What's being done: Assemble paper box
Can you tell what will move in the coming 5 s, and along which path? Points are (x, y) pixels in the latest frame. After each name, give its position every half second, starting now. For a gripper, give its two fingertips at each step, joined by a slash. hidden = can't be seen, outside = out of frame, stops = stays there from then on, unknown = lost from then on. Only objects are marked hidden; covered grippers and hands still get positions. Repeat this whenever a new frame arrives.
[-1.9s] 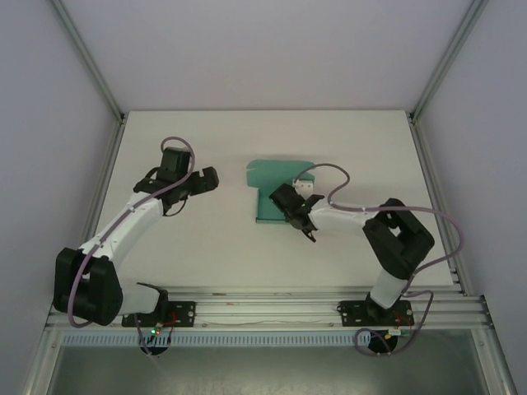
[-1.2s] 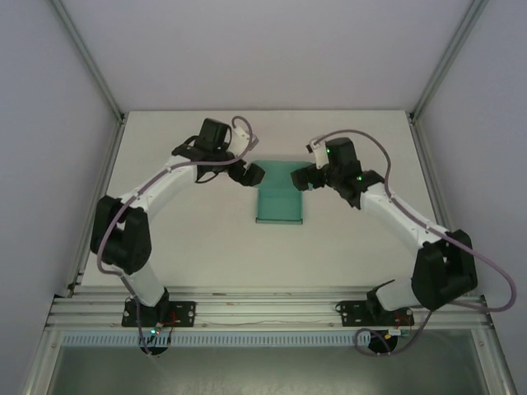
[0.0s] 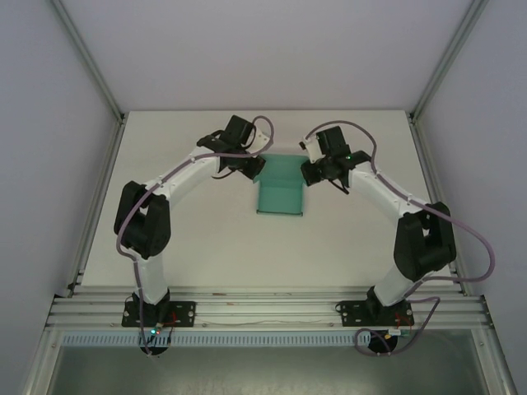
teal paper box: (281, 184) (286, 175) (283, 175) (280, 184) (274, 192) (271, 197) (270, 197) (271, 198) (271, 197) stops
left gripper: (259, 170)/(258, 173) (265, 164)/(265, 166) (267, 165)/(267, 167) (269, 179)/(269, 181) (273, 182)/(273, 185) (256, 161)/(256, 164) (254, 168)/(254, 170) (258, 182)/(258, 184) (253, 187)/(254, 189) (249, 185)/(250, 188) (248, 184)/(249, 187)
right gripper: (305, 173)/(306, 176) (295, 165)/(295, 169) (292, 170)/(292, 173) (295, 181)/(295, 189) (292, 193)/(290, 201) (289, 196)/(287, 205) (290, 198)/(289, 205) (292, 201)/(292, 204) (292, 197)/(293, 200) (287, 190)/(293, 198) (279, 182)/(294, 200)

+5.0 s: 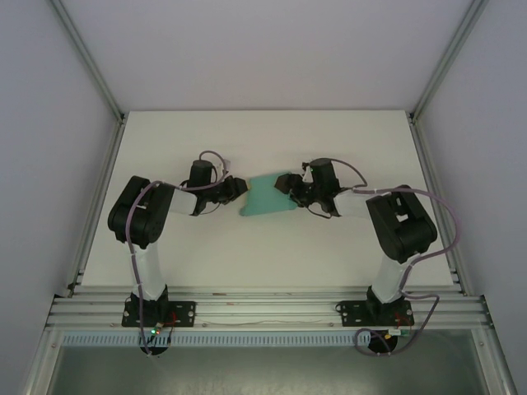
teal paper box: (271, 193) (274, 188) (289, 182) (284, 193) (285, 192) (284, 191) (279, 202) (277, 209) stops
left gripper: (248, 184)/(249, 187) (252, 174)/(252, 176) (266, 186)/(273, 194) (273, 184)/(279, 211) (275, 184)/(275, 208) (274, 184)/(271, 207) (269, 191)/(264, 213) (266, 196)/(260, 218) stops
right gripper: (279, 182)/(294, 200) (282, 179)/(298, 197) (301, 172)/(313, 192) (291, 179)/(298, 199) (293, 177)/(298, 201) (296, 172)/(306, 202) (318, 165)/(324, 181) (323, 170)/(324, 174) (312, 181)/(313, 185) (301, 192)/(302, 196) (297, 196)/(298, 199)

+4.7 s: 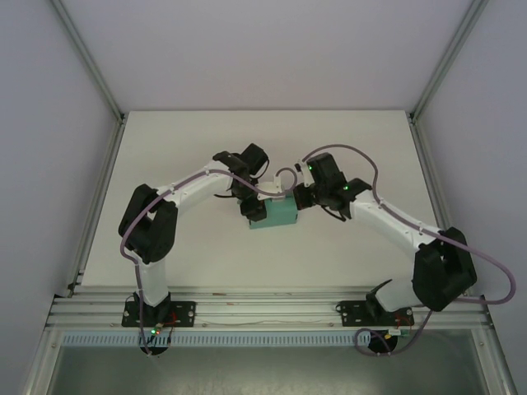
left gripper: (265, 197)/(259, 217) (265, 196)/(260, 217) (265, 194)/(262, 217) (259, 197)/(259, 213) (250, 204)/(247, 207) (249, 202)/(246, 205) (248, 199)/(247, 202) (248, 197)/(247, 200) (249, 203)/(249, 206) (252, 208)/(252, 211) (259, 212)/(259, 215)

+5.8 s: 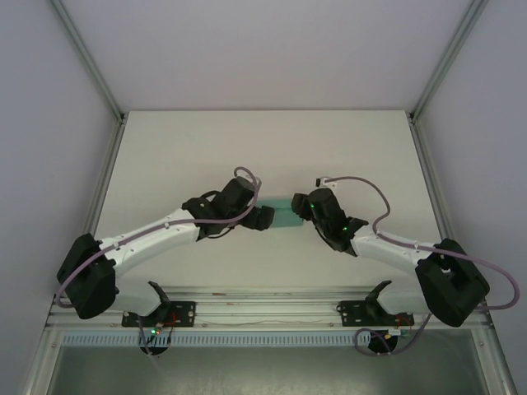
left gripper: (271, 217)/(270, 221) (267, 210)/(267, 213) (263, 202)/(263, 206) (266, 195)/(266, 198) (257, 182)/(257, 185) (232, 175)/(232, 178) (221, 184)/(221, 188) (219, 187)/(219, 190) (210, 186)/(211, 189) (198, 181)/(201, 184) (186, 176)/(191, 179)
right gripper: (294, 202)/(296, 204) (297, 199)/(299, 200) (300, 197)/(302, 197) (295, 194)/(297, 195) (282, 199)/(284, 203) (276, 213)/(279, 216) (282, 217)/(286, 218) (278, 210)/(281, 211) (286, 200)/(289, 203) (303, 189)/(306, 196) (320, 177)/(323, 188)

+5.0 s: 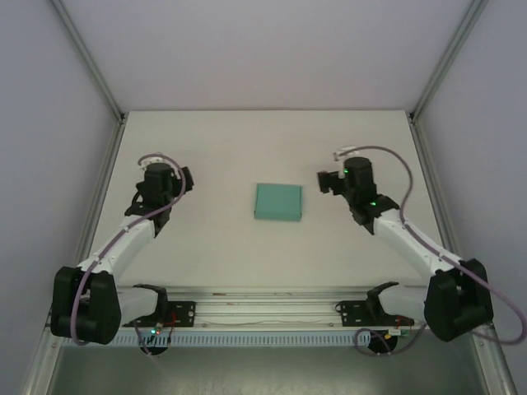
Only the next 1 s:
left gripper: (186, 176)/(191, 179) (158, 182)/(185, 178) (141, 186)/(182, 177)
right gripper: (320, 177)/(323, 188) (342, 181)/(370, 194) (356, 184)/(398, 198)

